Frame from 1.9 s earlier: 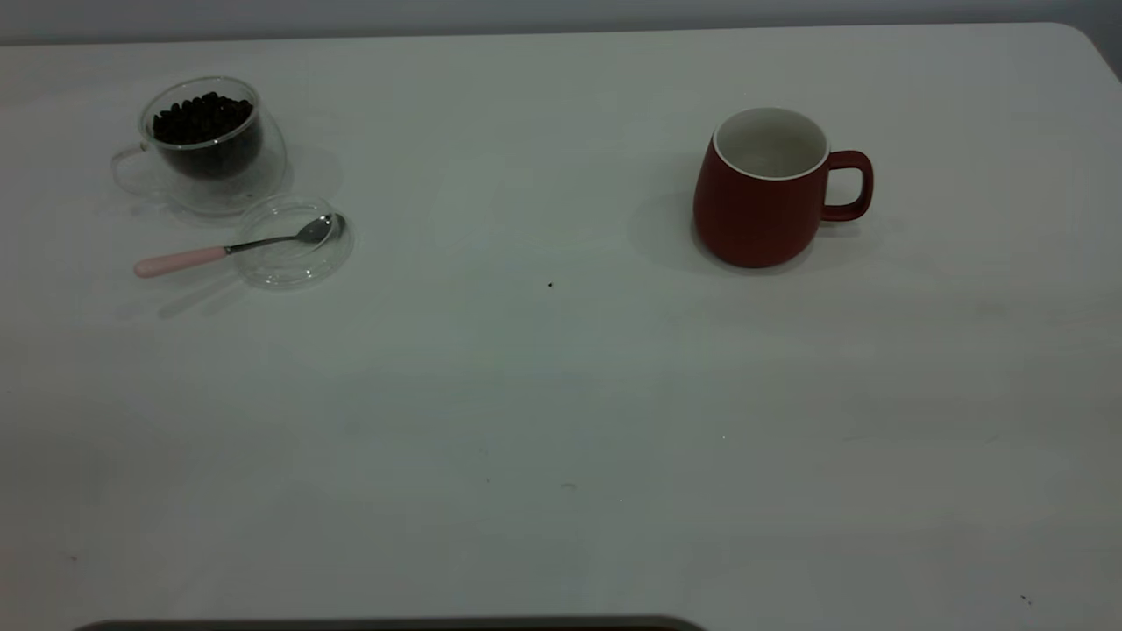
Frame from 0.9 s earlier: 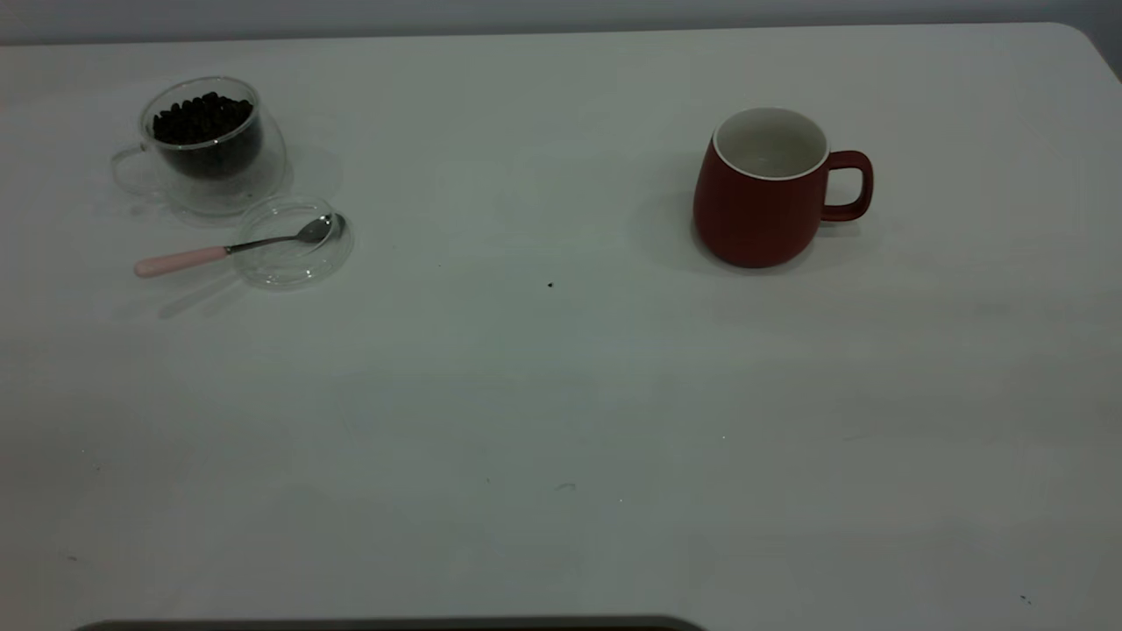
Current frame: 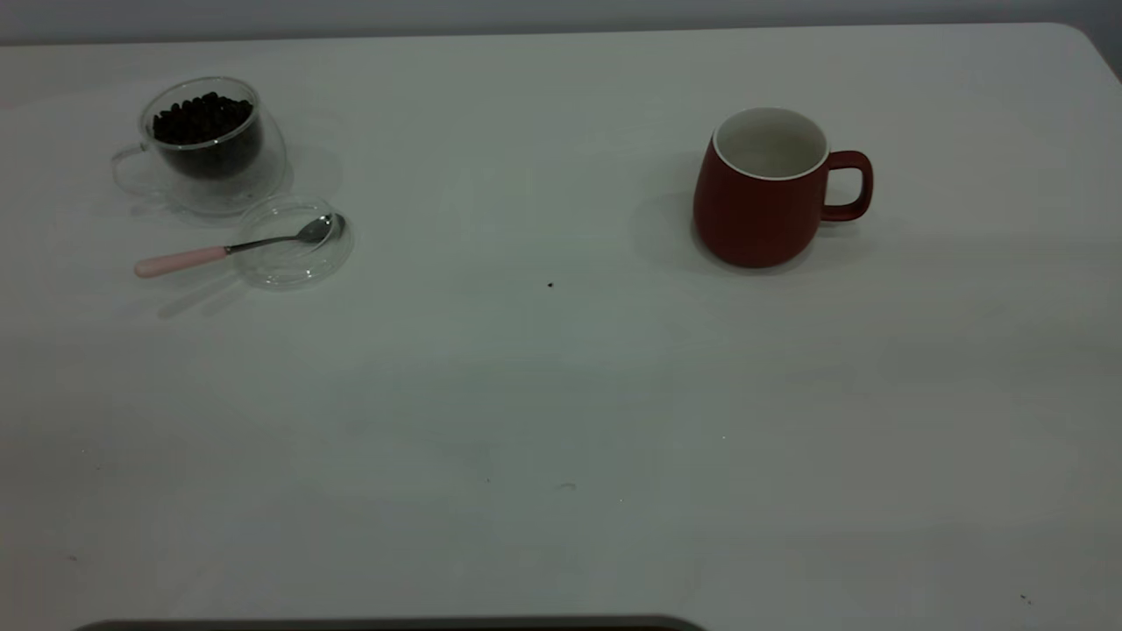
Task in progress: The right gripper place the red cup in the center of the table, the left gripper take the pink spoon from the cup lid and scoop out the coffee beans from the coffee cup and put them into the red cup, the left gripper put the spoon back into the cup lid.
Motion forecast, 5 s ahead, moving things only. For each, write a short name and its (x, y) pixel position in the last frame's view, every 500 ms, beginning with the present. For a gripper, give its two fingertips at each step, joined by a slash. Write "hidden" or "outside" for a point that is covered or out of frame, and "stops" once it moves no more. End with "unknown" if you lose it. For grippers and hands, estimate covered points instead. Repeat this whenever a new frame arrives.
red cup: (773, 188) (773, 188) (773, 188) (773, 188) (761, 184) (685, 183) (536, 200) (505, 202) stops
robot's right gripper: outside outside (1035, 134)/(1066, 89) (915, 152)/(925, 97) (865, 189)/(874, 135) (725, 203)/(740, 148) (561, 230)/(595, 178) (529, 34)/(585, 2) outside outside outside

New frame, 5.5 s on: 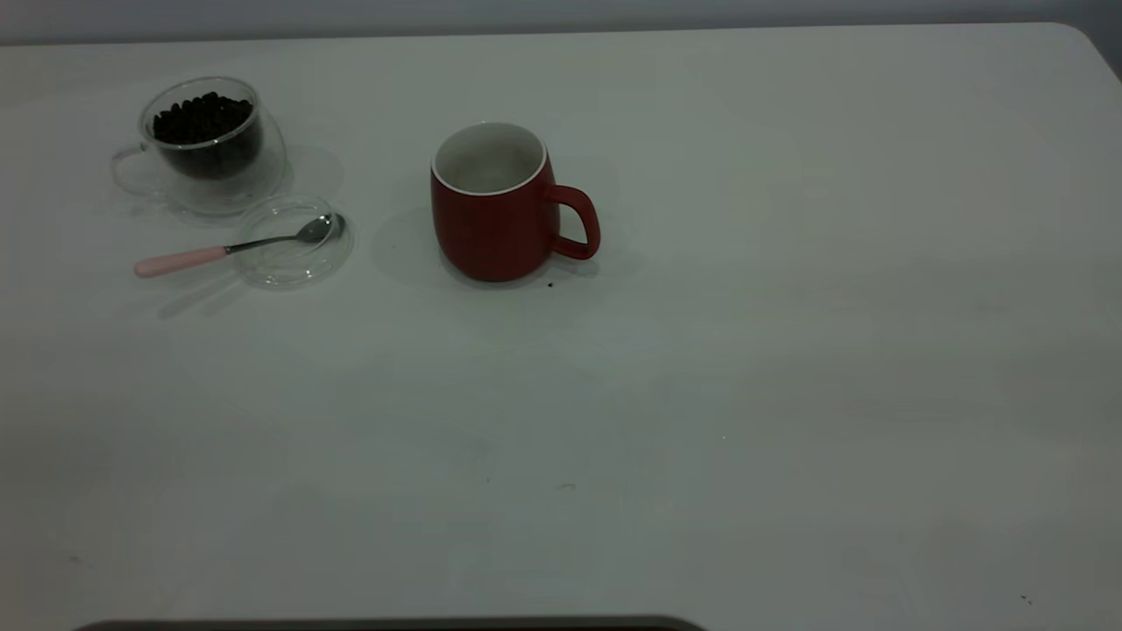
robot's left gripper: outside outside outside outside outside outside outside (38, 59)/outside (100, 147)/(157, 65) (54, 236)/(79, 150) (69, 310)/(90, 233)

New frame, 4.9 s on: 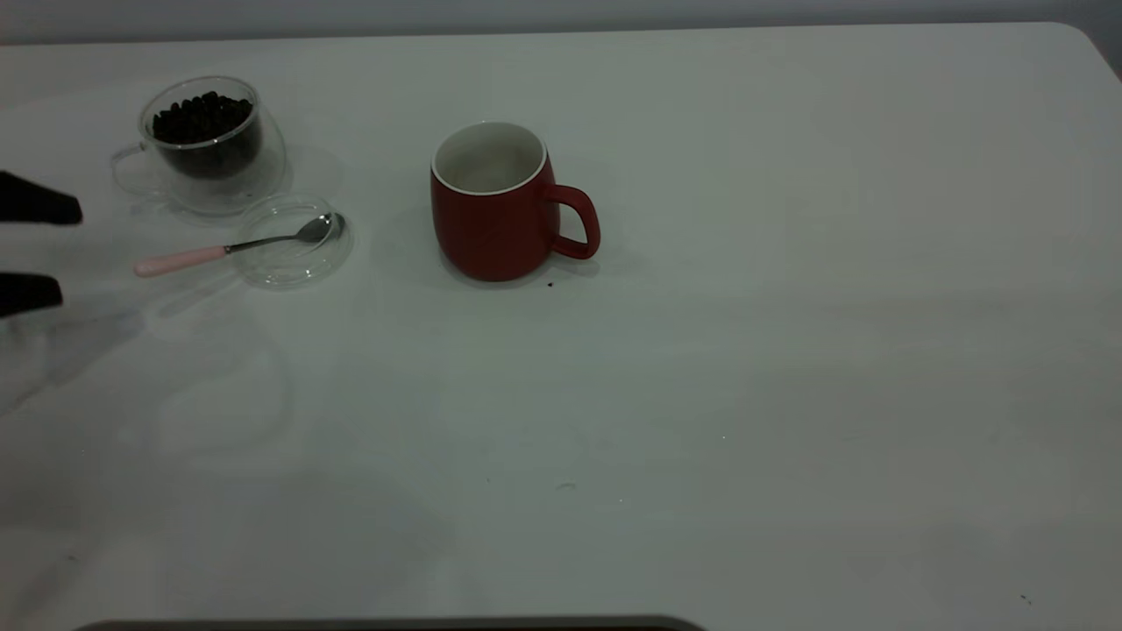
pink-handled spoon: (235, 247) (235, 247) (235, 247) (221, 240) (208, 232) (148, 161) (84, 87) (100, 112) (117, 130) (131, 127) (136, 118)
robot's left gripper: (62, 299)/(83, 220) (122, 319)/(134, 245) (183, 289)/(194, 220) (194, 272)/(199, 240) (185, 263)/(188, 251) (65, 161)/(68, 149) (8, 96)/(13, 87) (46, 139)/(51, 130) (58, 144)/(62, 133) (60, 140)/(64, 127) (85, 140)/(86, 125)

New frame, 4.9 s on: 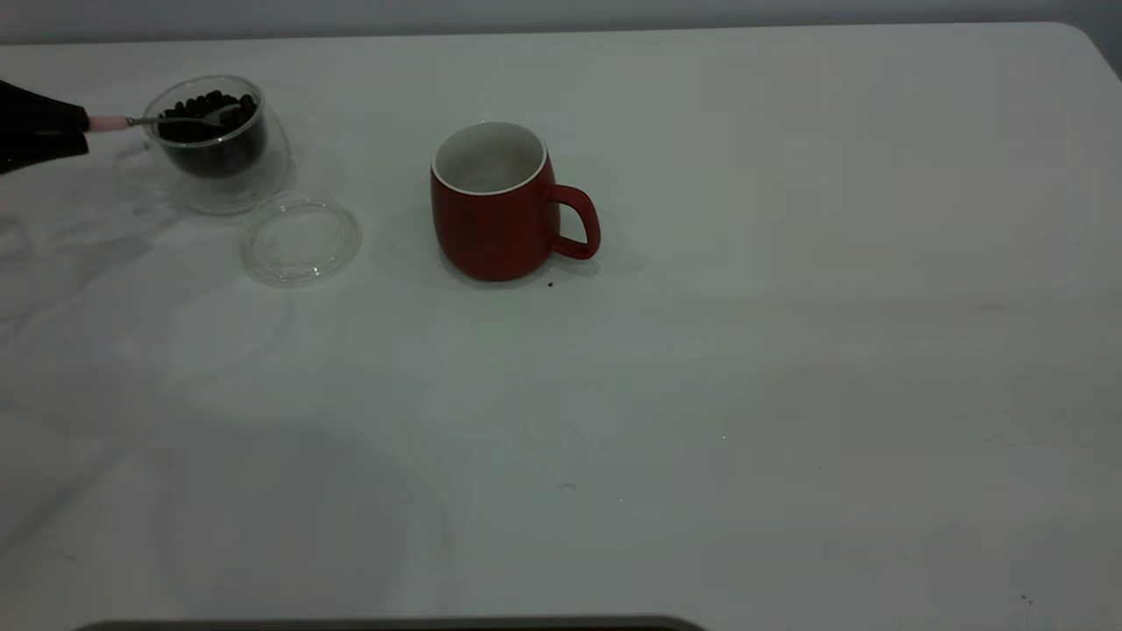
pink-handled spoon: (142, 121) (121, 111) (107, 103) (187, 96) (280, 92) (352, 95) (381, 112) (394, 130) (372, 108) (288, 106) (174, 177)
spoonful of coffee beans: (230, 116) (217, 102) (205, 89) (283, 85) (376, 84) (450, 91) (478, 113) (488, 140) hidden hidden hidden
robot's left gripper: (88, 140)/(89, 125) (50, 131)/(49, 116) (38, 131)/(36, 116) (112, 125)/(111, 110) (229, 114)/(230, 100) (296, 117)/(297, 104) (319, 129)/(321, 119) (336, 150)/(339, 146) (338, 147)/(341, 144) (176, 75)/(177, 66) (72, 217)/(76, 205)

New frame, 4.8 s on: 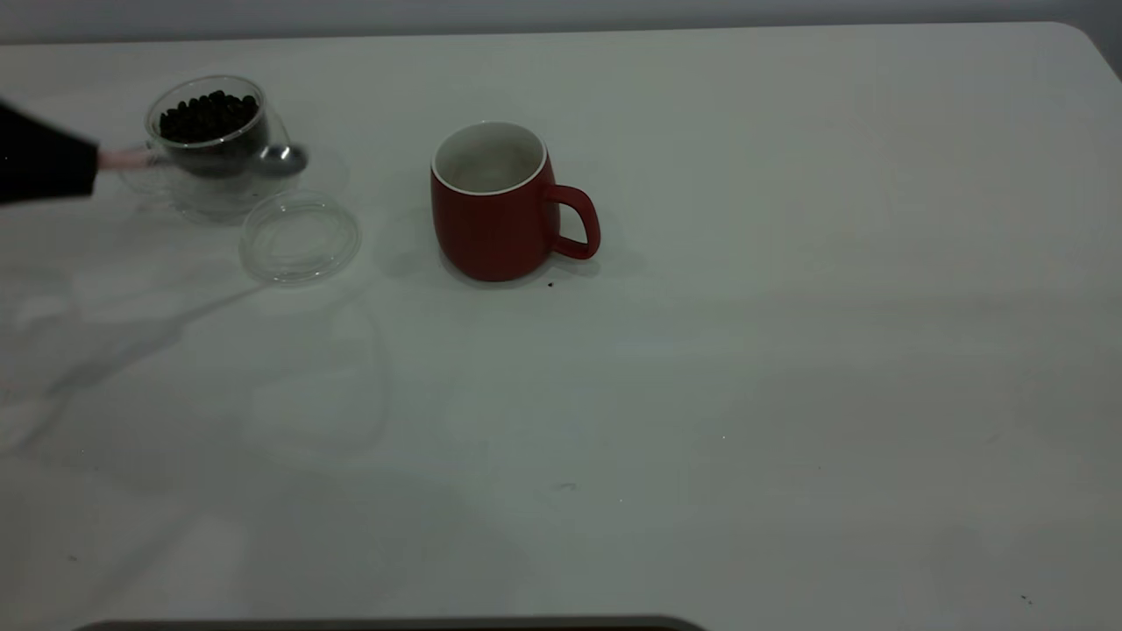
pink-handled spoon: (186, 160) (152, 213) (190, 231) (228, 234) (242, 234) stops
robot's left gripper: (95, 185)/(98, 174) (82, 233)/(87, 222) (124, 263)/(127, 252) (185, 259)/(189, 249) (197, 254)/(201, 244) (194, 261)/(203, 240) (187, 277)/(208, 226) (154, 287)/(173, 233) (84, 234)/(105, 182) outside/(53, 27) outside

